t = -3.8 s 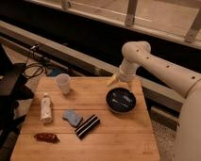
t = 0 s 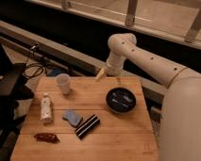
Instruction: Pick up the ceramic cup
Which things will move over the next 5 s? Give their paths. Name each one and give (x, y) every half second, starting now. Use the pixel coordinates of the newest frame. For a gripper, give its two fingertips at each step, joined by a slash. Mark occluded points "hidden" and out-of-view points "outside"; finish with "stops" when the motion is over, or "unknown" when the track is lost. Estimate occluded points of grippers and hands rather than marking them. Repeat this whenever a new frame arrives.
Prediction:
robot's right gripper: (100, 83)/(120, 85) (94, 81)/(115, 83) (91, 78)/(111, 78) (84, 70)/(104, 71) (75, 72)/(95, 72) (69, 74)/(89, 74) (66, 76)/(85, 75) (65, 79)/(84, 77) (64, 83)/(83, 80) (67, 84)/(79, 82) (70, 82)/(75, 82)

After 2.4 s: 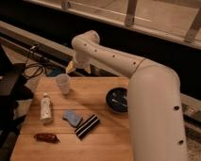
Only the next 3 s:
robot's right gripper: (70, 74)/(90, 73) (67, 76)/(86, 74) (65, 78)/(84, 76) (64, 82)/(83, 80) (66, 84)/(79, 82) (70, 83)/(76, 82) (72, 78)/(73, 78)

